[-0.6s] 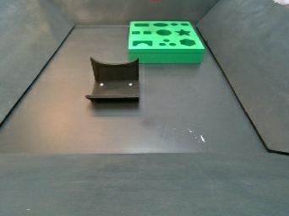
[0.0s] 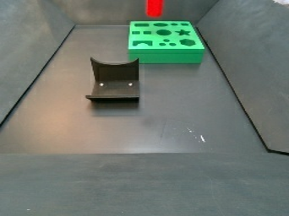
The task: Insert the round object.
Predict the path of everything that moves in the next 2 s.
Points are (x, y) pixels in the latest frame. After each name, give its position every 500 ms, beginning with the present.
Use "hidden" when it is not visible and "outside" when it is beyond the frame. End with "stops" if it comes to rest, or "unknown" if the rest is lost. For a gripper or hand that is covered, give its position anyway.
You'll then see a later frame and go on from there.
red cylinder peg: (155, 8) (161, 14) (167, 16) stops

